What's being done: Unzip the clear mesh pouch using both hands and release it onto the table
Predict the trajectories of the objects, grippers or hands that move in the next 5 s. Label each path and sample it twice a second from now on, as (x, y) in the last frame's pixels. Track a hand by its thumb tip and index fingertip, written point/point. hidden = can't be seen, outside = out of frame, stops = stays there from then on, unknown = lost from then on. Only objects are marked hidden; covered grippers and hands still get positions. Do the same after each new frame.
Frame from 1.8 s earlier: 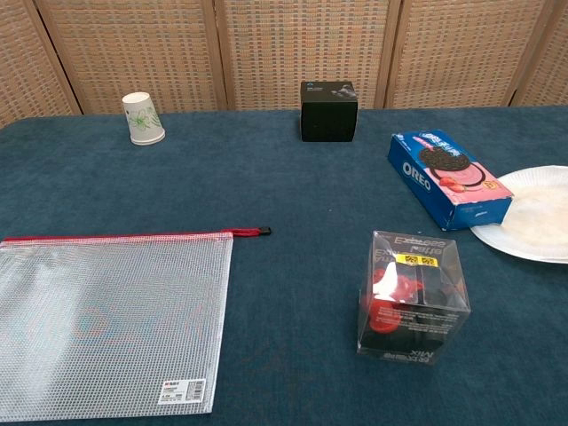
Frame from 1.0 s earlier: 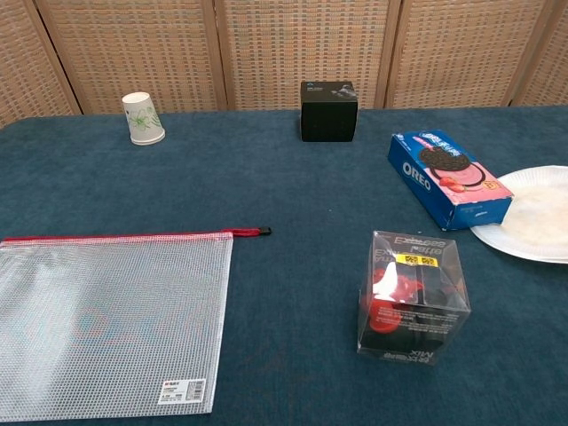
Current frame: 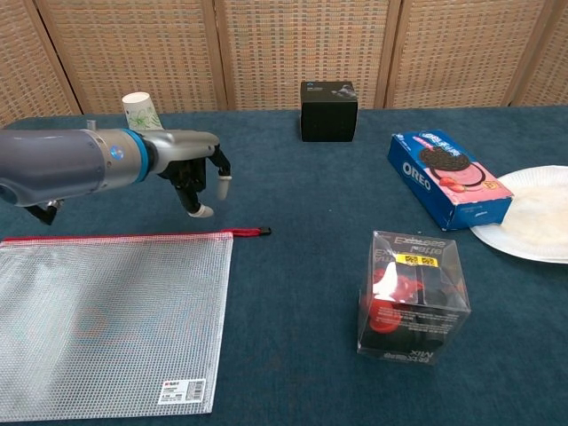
clear mesh pouch with red zipper: (91, 326) (91, 326) (91, 326) (91, 326) (91, 326) (96, 325) (123, 309) (174, 271) (220, 239) (231, 231) (233, 230)
left robot hand: (210, 213)/(222, 197) (236, 236)/(246, 223) (248, 235)/(255, 227) (250, 238)/(255, 231) (250, 238)/(253, 231) (251, 226)/(253, 219) (259, 185)/(260, 177) (278, 116)/(276, 107) (302, 68)/(297, 59) (307, 57)/(301, 47) (310, 56)/(304, 47)
right robot hand: outside outside outside outside outside outside outside outside (505, 147)/(455, 99) (436, 141)/(403, 113) (362, 133)/(349, 122)

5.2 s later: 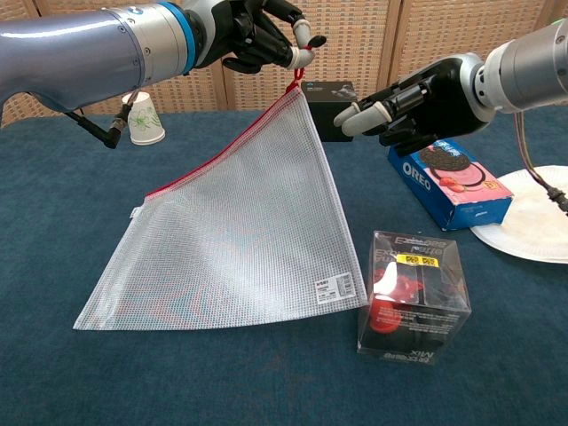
clear mesh pouch with red zipper: (234, 230) (235, 233) (236, 232) (237, 230) (237, 230) (240, 225) (240, 225) (238, 214) (248, 201) (261, 189) (277, 167)
left robot hand: (311, 56)/(305, 47) (318, 61)/(311, 52) (319, 61)/(312, 53) (319, 62)/(311, 53) (320, 63)/(312, 55) (324, 67)/(317, 59) (323, 67)/(316, 59) (313, 66)/(305, 58) (289, 66)/(281, 58) (270, 69)/(263, 61) (242, 68)/(235, 60)
right robot hand: (344, 130)/(336, 122) (325, 124)/(323, 115) (311, 120)/(312, 111) (302, 116)/(305, 108) (305, 114)/(308, 106) (311, 106)/(314, 100) (313, 107)/(316, 101) (316, 95)/(318, 90) (323, 80)/(326, 75) (331, 61)/(333, 56) (348, 32)/(351, 27)

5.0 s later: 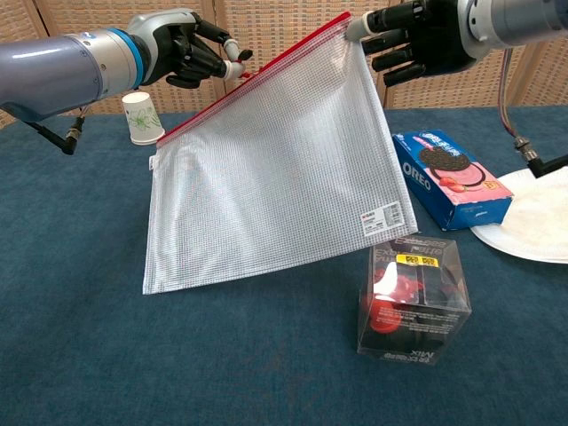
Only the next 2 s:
clear mesh pouch with red zipper: (277, 167) (296, 136) (315, 115) (319, 115) (298, 181)
left robot hand: (242, 68)/(235, 60) (190, 68)/(183, 60) (159, 69)/(152, 60) (154, 68)/(146, 60) (149, 66)/(142, 17)
right robot hand: (348, 32)/(351, 27) (386, 1)/(389, 0) (410, 0)/(413, 0) (417, 0)/(420, 0) (438, 18)/(434, 0)

